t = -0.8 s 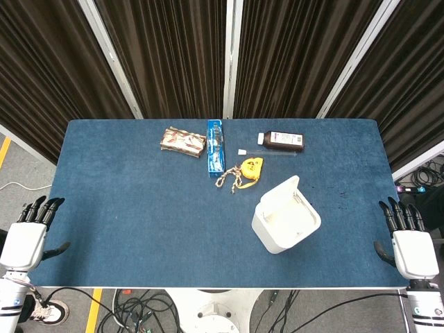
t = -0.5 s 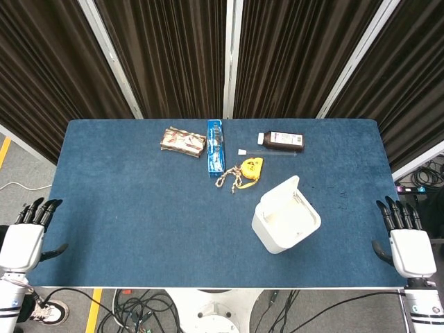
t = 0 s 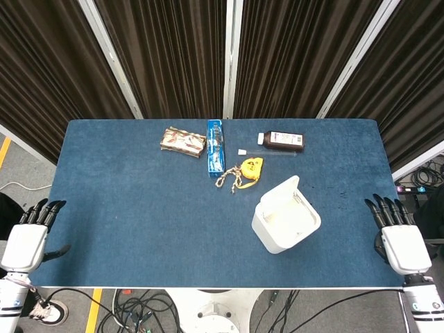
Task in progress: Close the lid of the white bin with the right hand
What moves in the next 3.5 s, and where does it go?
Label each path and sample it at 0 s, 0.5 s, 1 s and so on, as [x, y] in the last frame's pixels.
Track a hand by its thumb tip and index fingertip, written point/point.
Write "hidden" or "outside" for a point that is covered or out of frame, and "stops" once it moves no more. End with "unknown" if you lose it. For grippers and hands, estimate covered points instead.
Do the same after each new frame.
white bin lid: [280, 196] [280, 196] [282, 196] [287, 203] [289, 211] [287, 215] stops
right robot hand: [376, 243]/[366, 200] [322, 221]/[298, 185] [295, 211]/[266, 179] [294, 215]/[265, 184] [301, 228]/[272, 198] [306, 241]/[276, 211] [311, 238]/[282, 209] [365, 240]/[347, 201]

